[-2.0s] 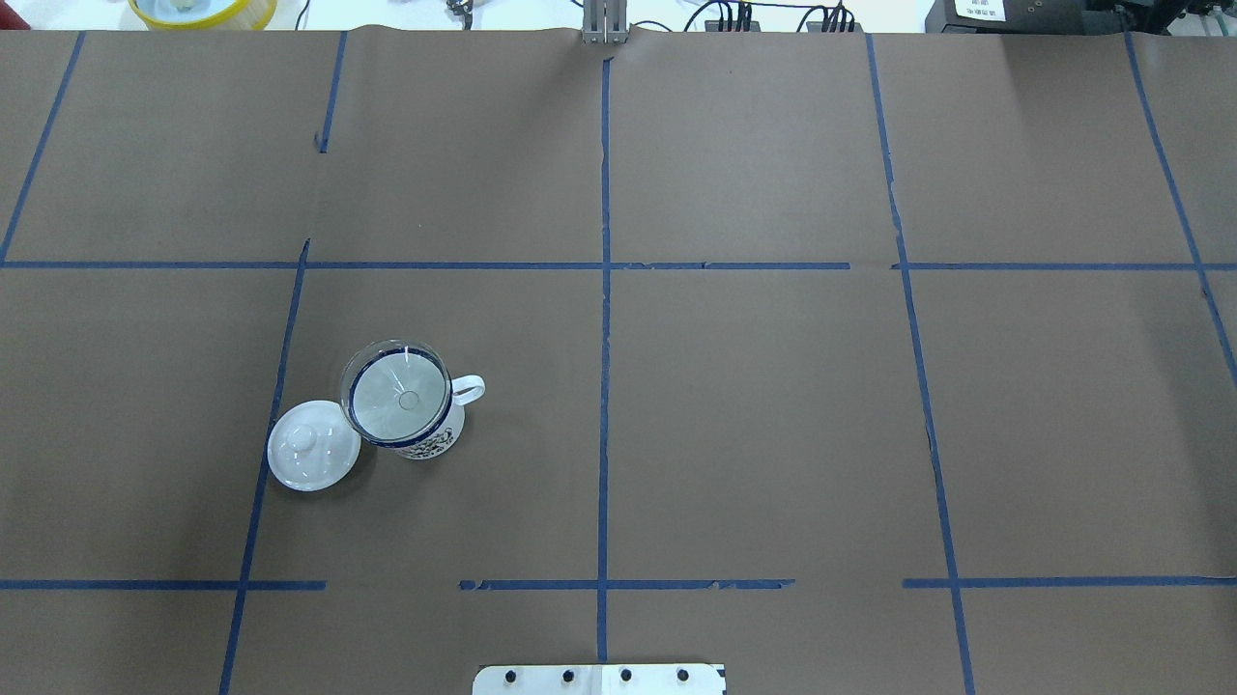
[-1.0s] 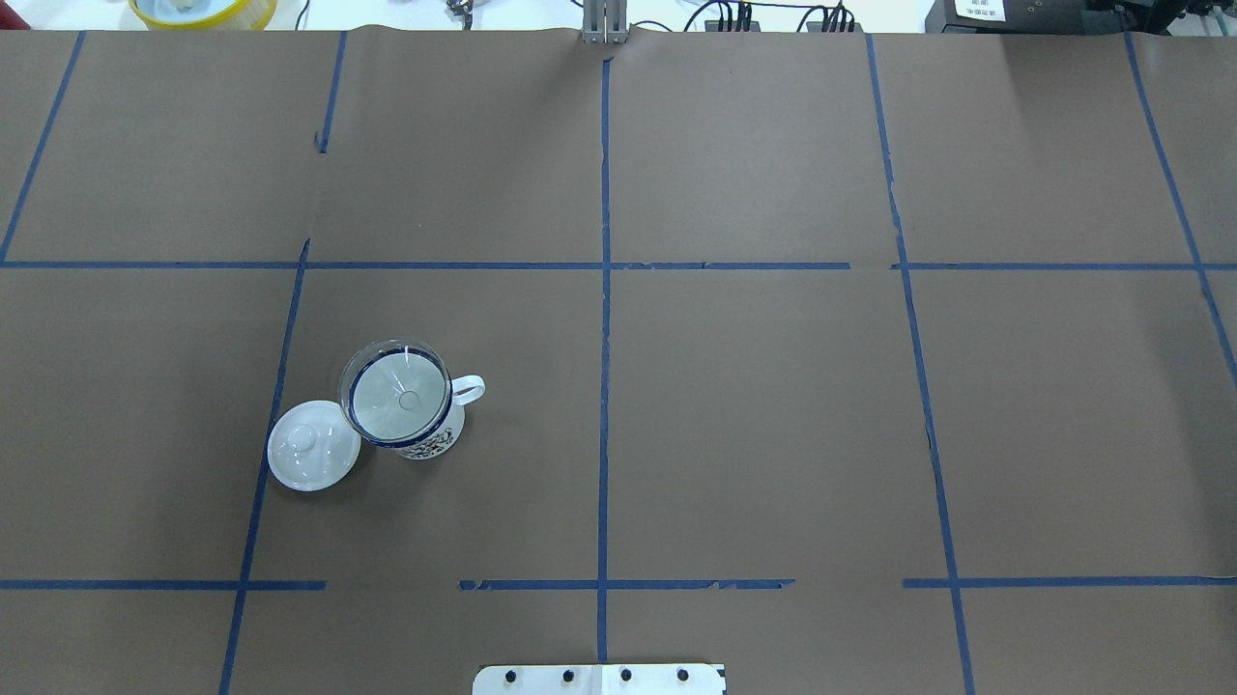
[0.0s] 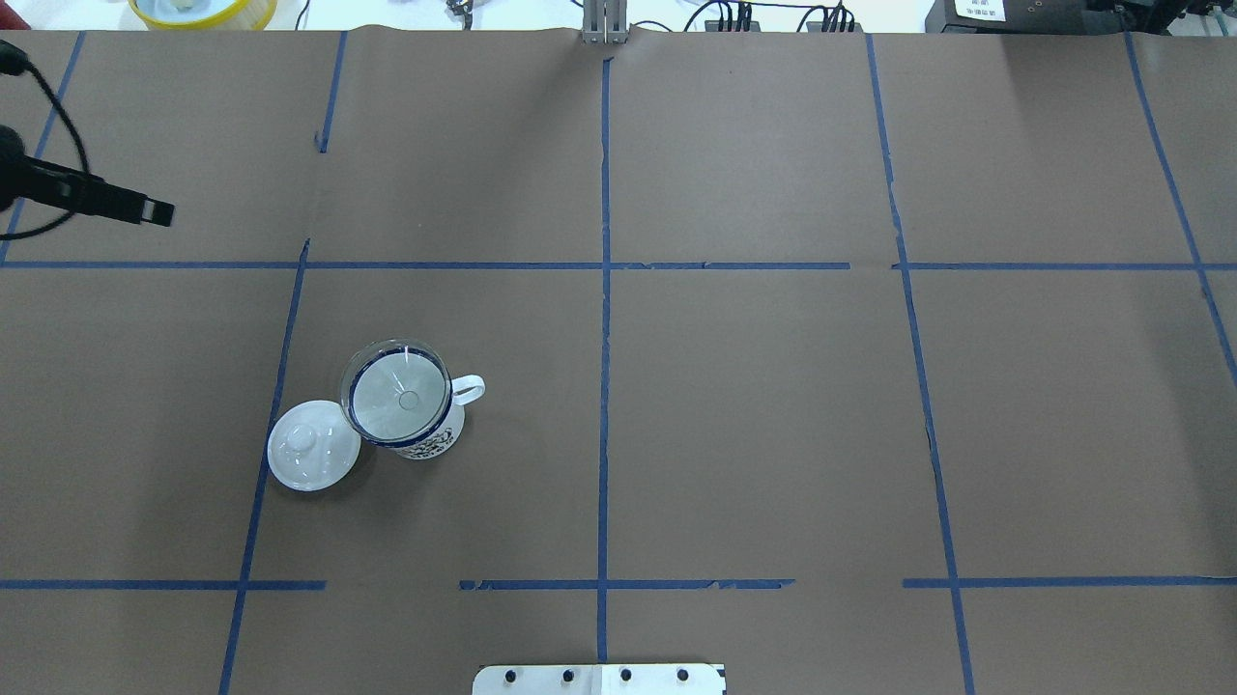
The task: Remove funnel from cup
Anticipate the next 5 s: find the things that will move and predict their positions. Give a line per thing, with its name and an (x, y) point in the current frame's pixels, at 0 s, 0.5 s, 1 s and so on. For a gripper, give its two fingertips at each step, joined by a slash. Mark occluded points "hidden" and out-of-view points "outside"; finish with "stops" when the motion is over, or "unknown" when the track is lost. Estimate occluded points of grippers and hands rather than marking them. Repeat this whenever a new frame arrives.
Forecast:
clear glass funnel: (396, 392) (396, 392) (396, 392) (396, 392) (397, 377) (400, 317) (402, 257) (408, 211) (419, 187) (429, 164) (427, 165)
robot's left gripper: (144, 216)/(209, 234) (303, 287)/(382, 289) (394, 358)/(470, 352) (419, 377)/(475, 373) (447, 377)/(450, 376) (418, 362)/(422, 362) (423, 247)/(426, 246) (429, 146)/(430, 144) (434, 121)/(435, 118) (431, 125)/(434, 115) (421, 138)/(451, 84)

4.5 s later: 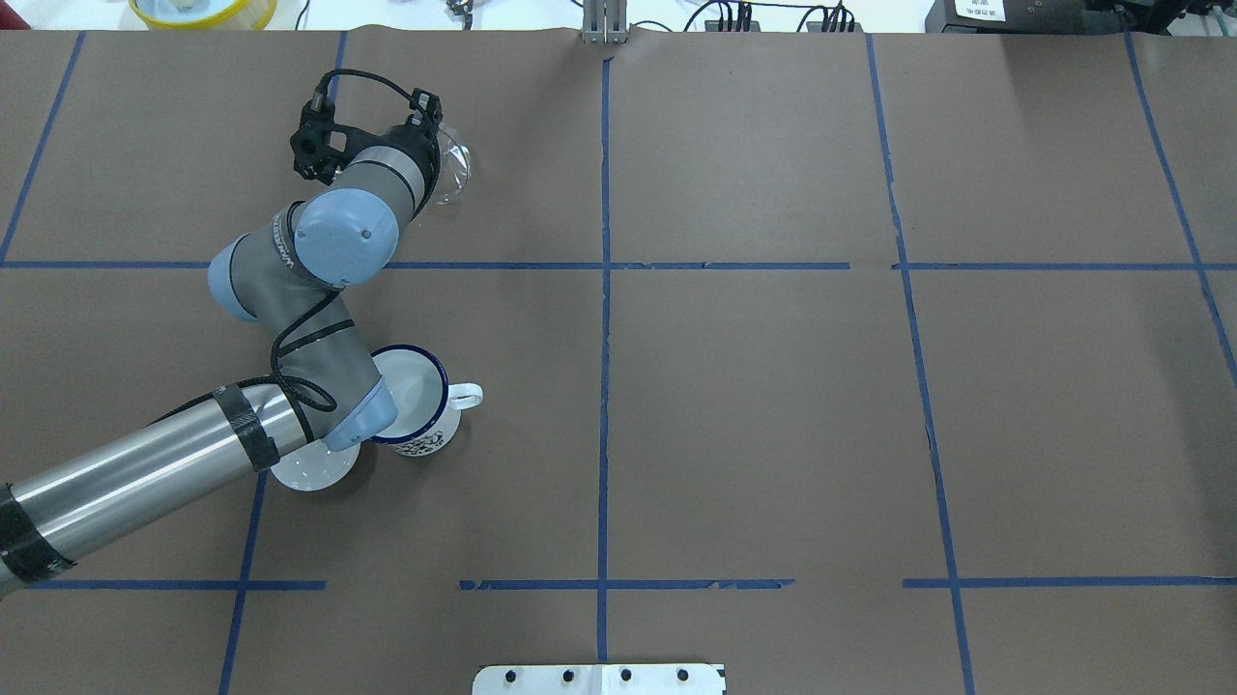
robot's left gripper: (431, 125)/(434, 115) (422, 137)/(448, 86) (402, 153)/(464, 115) (278, 197)/(362, 199) (266, 249)/(347, 265) (246, 312)/(320, 342) (262, 413)/(332, 439) (279, 430)/(343, 454) (282, 433)/(333, 454) (283, 435)/(330, 453) (292, 435)/(321, 446)

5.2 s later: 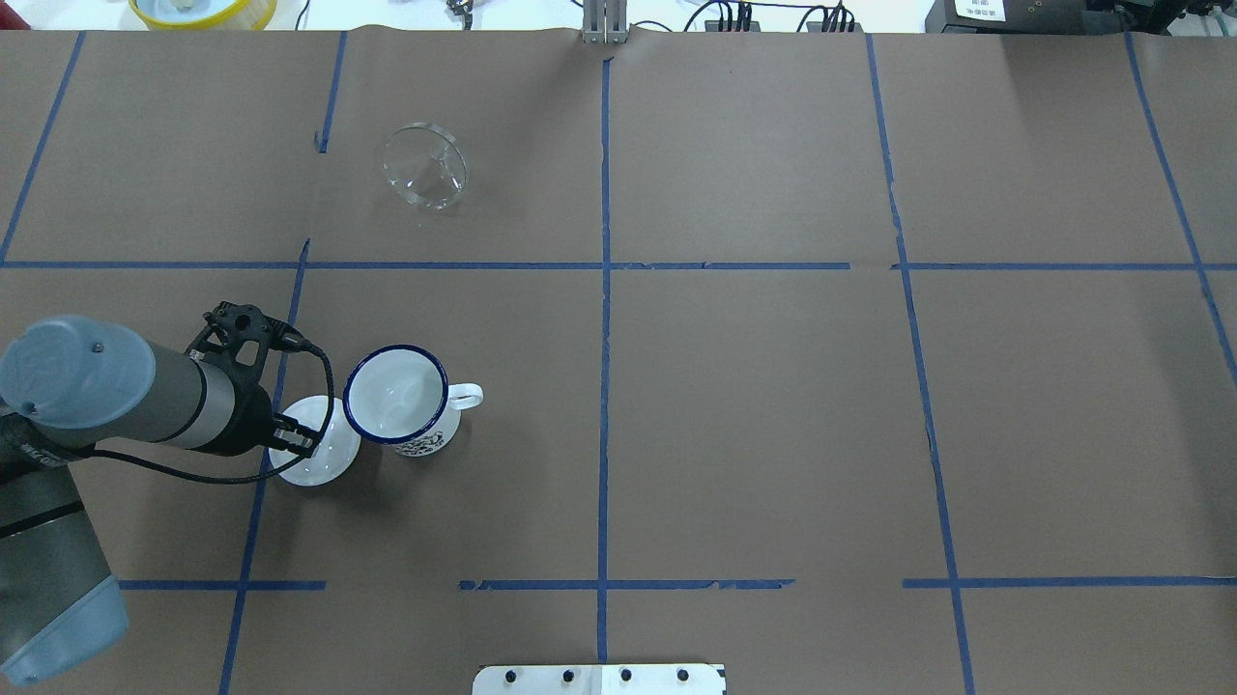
white round lid: (313, 440) (289, 384) (296, 337) (378, 357) (396, 381) (394, 383) stops
robot's left gripper: (292, 431)/(318, 441) (253, 371)/(280, 379) (266, 329)/(297, 336) (355, 351)/(388, 354) (374, 372)/(406, 375) (371, 375)/(403, 378) (370, 382)/(402, 385) stops

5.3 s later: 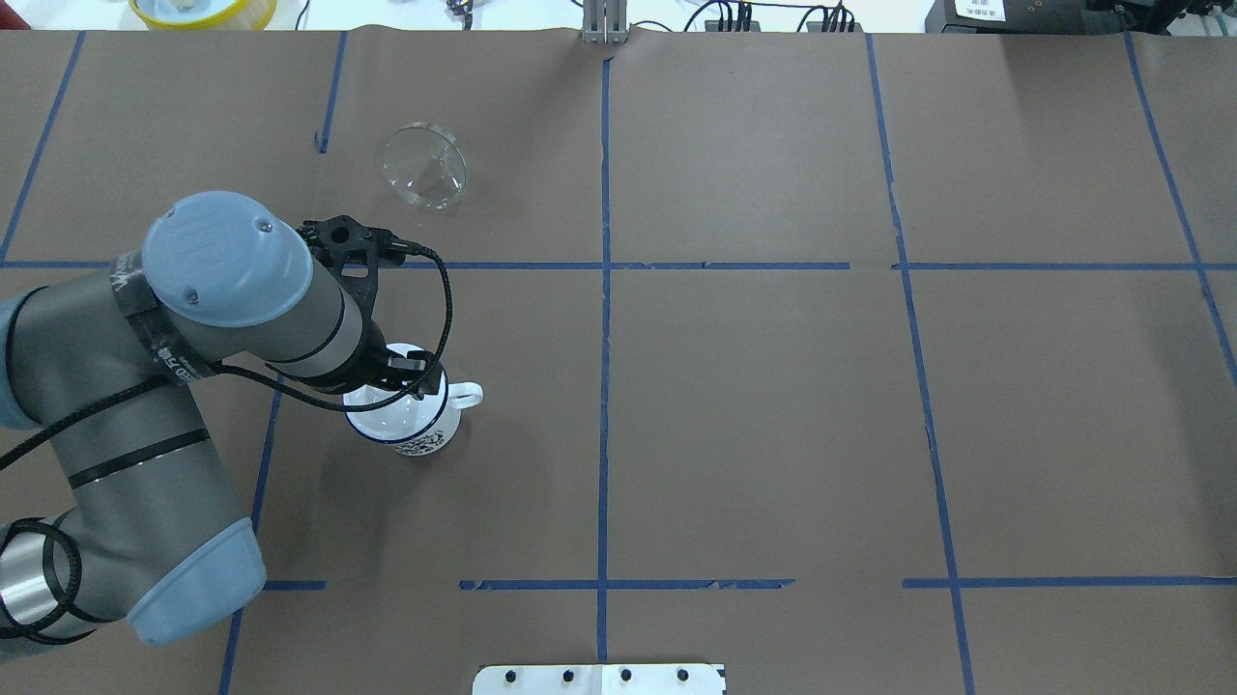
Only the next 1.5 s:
robot's left gripper: (353, 382)/(416, 390) (289, 315)/(370, 340) (12, 216)/(94, 247) outside

